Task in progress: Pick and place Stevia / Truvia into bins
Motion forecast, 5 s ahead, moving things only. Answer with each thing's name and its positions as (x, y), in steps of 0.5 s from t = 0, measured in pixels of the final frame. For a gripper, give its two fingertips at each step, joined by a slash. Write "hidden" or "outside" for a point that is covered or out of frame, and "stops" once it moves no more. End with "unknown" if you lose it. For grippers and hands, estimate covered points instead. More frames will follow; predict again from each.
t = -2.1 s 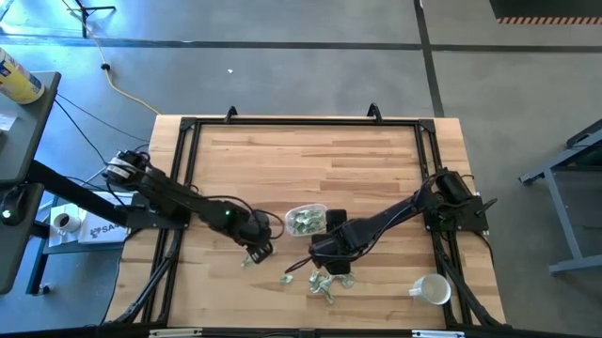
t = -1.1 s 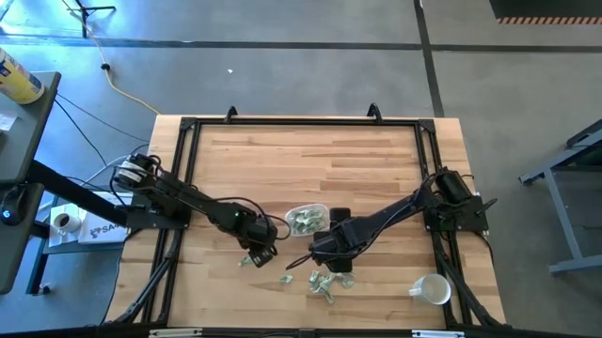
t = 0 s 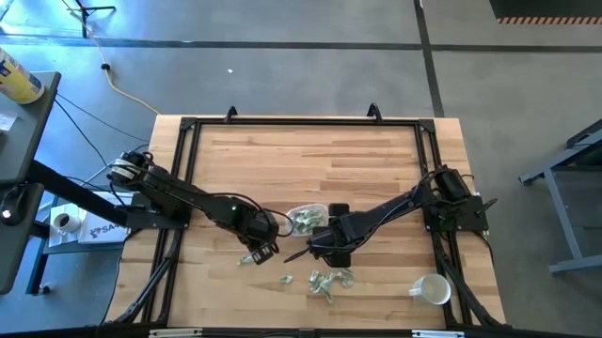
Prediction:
robot's left gripper: (258, 242)/(261, 246) (265, 237)/(272, 252) (262, 241)/(268, 256) (266, 241)/(268, 247) (278, 240)/(279, 242) (267, 230)/(271, 243) (260, 215)/(271, 230) (259, 224)/(269, 234) (266, 228)/(268, 231) (272, 215)/(272, 216) (305, 213)/(306, 216)
robot's right gripper: (334, 239)/(334, 229) (339, 240)/(338, 229) (342, 243)/(341, 232) (343, 243)/(343, 232) (343, 240)/(343, 230) (344, 228)/(346, 218) (353, 217)/(355, 206) (354, 215)/(356, 205) (352, 211)/(355, 201) (353, 209)/(356, 199) (359, 207)/(362, 198)

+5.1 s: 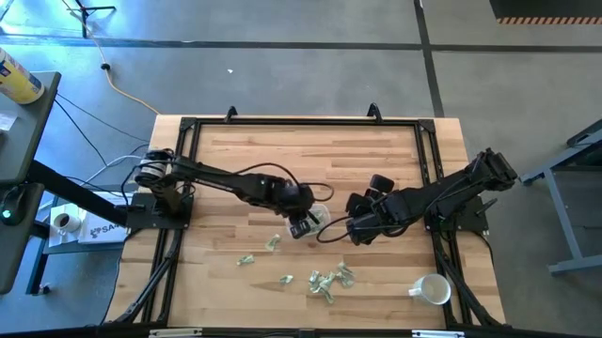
green sweetener packet: (273, 242) hidden hidden hidden hidden hidden hidden hidden (301, 229) stops
robot's left gripper: (304, 210)/(307, 216) (267, 221)/(272, 234) (262, 232)/(271, 243) (268, 231)/(277, 245) (268, 235)/(270, 239) (305, 225)/(305, 226) (299, 219)/(300, 222) (294, 213)/(298, 225) (247, 257)/(248, 271) (243, 257)/(244, 270) (260, 241)/(260, 242)
robot's right gripper: (359, 208)/(362, 199) (358, 209)/(362, 200) (358, 209)/(361, 199) (358, 211)/(362, 199) (359, 210)/(364, 199) (372, 207)/(376, 198) (374, 213)/(378, 204) (373, 209)/(377, 200) stops

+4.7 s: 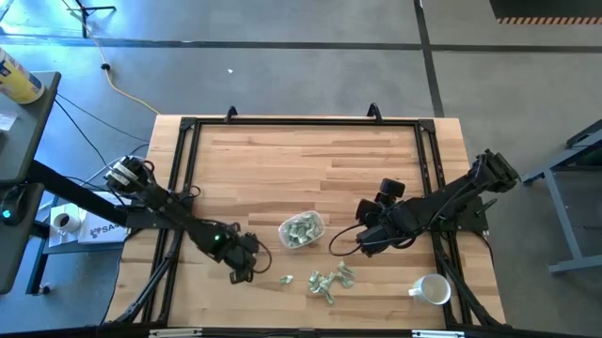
green sweetener packet: (286, 279) (286, 279) (286, 279) (286, 279) hidden hidden hidden (304, 228) stops
robot's left gripper: (246, 252)/(248, 259) (277, 240)/(277, 241) (301, 223)/(303, 230) (276, 271)/(276, 288) (285, 268)/(288, 283) (281, 269)/(281, 270) (299, 225)/(301, 229) (287, 227)/(292, 240) (275, 224)/(281, 237) (266, 227)/(272, 241) (265, 225)/(271, 240)
robot's right gripper: (371, 210)/(375, 200) (376, 209)/(380, 201) (378, 213)/(381, 205) (384, 221)/(386, 212) (385, 228)/(387, 219) (384, 225)/(386, 217) (380, 221)/(383, 212) (361, 241)/(362, 232) (355, 254)/(353, 245) (354, 272)/(353, 259) (349, 277)/(350, 266)

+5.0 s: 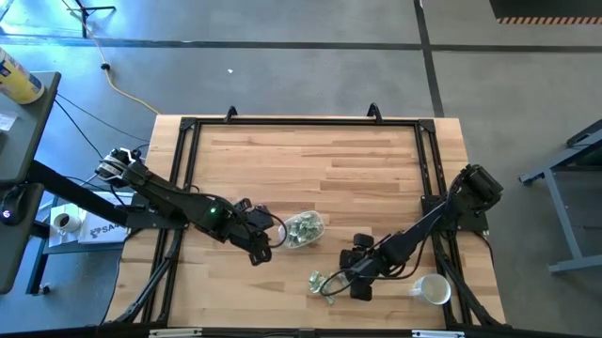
robot's left gripper: (265, 225)/(271, 240) (265, 225)/(271, 240) (259, 226)/(265, 241) (270, 246)/(275, 258) (286, 262)/(287, 275) (308, 264)/(312, 278) (310, 271)/(316, 284) (299, 265)/(303, 273) (298, 269)/(297, 273) (300, 269)/(297, 278) (309, 277)/(300, 288)
robot's right gripper: (349, 277)/(350, 266) (349, 273)/(350, 265) (337, 249)/(337, 249) (306, 231)/(306, 229) (334, 236)/(336, 220) (358, 246)/(365, 229) (361, 247)/(368, 230) (361, 245)/(369, 229) (367, 239)/(374, 223) stops

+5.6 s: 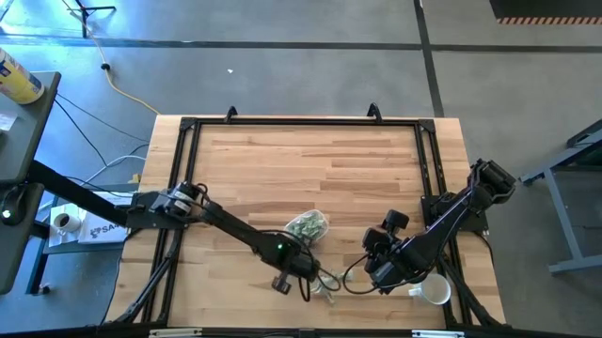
green sweetener packet: (345, 276) (345, 276) (345, 276) (345, 276) hidden hidden hidden (299, 232) stops
robot's left gripper: (301, 266)/(300, 268) (310, 232)/(311, 235) (296, 232)/(297, 236) (301, 221)/(305, 240) (278, 220)/(281, 235) (244, 222)/(250, 232) (257, 246)/(260, 256) (282, 256)/(283, 268) (284, 264)/(286, 274) (266, 267)/(269, 274) (252, 252)/(255, 257)
robot's right gripper: (369, 242)/(376, 225) (372, 244)/(379, 228) (357, 263)/(360, 246) (350, 289)/(347, 270) (344, 283)/(344, 268) (345, 261)/(345, 260) (304, 230)/(304, 225) (337, 247)/(337, 229) (336, 280)/(330, 262) (335, 278)/(328, 266) (327, 257)/(327, 256)

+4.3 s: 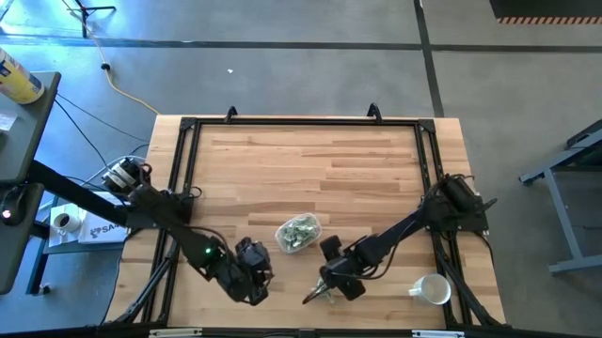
robot's left gripper: (272, 268)/(275, 277) (258, 259)/(262, 265) (254, 251)/(255, 254) (256, 244)/(262, 252) (289, 262)/(292, 276) (309, 268)/(314, 282) (312, 276)/(317, 286) (308, 276)/(313, 287) (320, 276)/(322, 282) (310, 278)/(313, 288) (295, 262)/(299, 271)
robot's right gripper: (335, 280)/(327, 264) (330, 267)/(330, 266) (305, 231)/(305, 229) (304, 236)/(303, 228) (346, 242)/(346, 225) (362, 259)/(365, 242) (359, 257)/(364, 241) (360, 250)/(365, 234) stops

